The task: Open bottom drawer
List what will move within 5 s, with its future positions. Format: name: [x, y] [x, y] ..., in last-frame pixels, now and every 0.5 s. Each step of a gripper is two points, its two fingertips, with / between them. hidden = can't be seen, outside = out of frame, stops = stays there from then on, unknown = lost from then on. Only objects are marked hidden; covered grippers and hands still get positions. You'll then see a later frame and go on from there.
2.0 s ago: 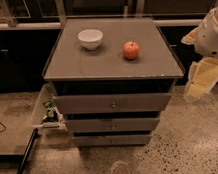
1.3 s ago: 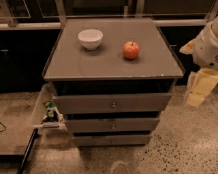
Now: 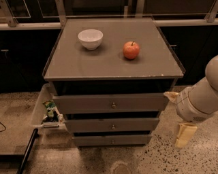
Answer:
robot gripper with yellow fingers: [164, 94]/[179, 147] [164, 94]/[178, 147] [161, 100]/[174, 150] [157, 109]/[170, 154] [153, 118]/[165, 159] [150, 121]/[161, 160] [146, 125]/[157, 162] [143, 131]/[153, 166] [139, 135]/[151, 168] [140, 135]/[149, 166] [140, 136]/[148, 168]

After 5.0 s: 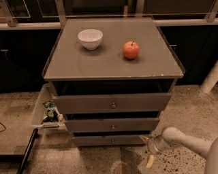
robot gripper with yellow fingers: [140, 136]/[148, 168] [138, 135]/[144, 165] [136, 133]/[140, 162] [135, 132]/[137, 160] [134, 132]/[137, 159] [133, 132]/[135, 157] [133, 133]/[134, 154] [133, 132]/[135, 154] [134, 132]/[134, 152] [133, 133]/[133, 149] [131, 135]/[131, 145]

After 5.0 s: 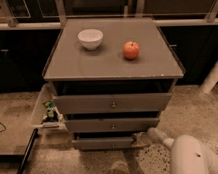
grey bottom drawer: [112, 141] [112, 142] [112, 142] [112, 142] [112, 142] [112, 144] [112, 148] stops
robot gripper with yellow fingers: [131, 135]/[131, 145] [132, 137]/[132, 146] [132, 137]/[132, 147] [132, 136]/[133, 147] [133, 133]/[135, 153] [133, 140]/[135, 152] [134, 149]/[136, 158] [135, 150]/[136, 160] [135, 150]/[137, 160] [134, 148]/[138, 163] [135, 144]/[143, 173]

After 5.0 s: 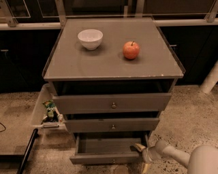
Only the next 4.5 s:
robot gripper with yellow fingers: [135, 144]/[143, 173] [134, 149]/[138, 168] [134, 152]/[137, 164] [136, 153]/[137, 164] [137, 154]/[137, 164] [137, 154]/[137, 164] [137, 154]/[137, 164] [137, 153]/[141, 170] [138, 150]/[146, 173] [138, 147]/[150, 173]

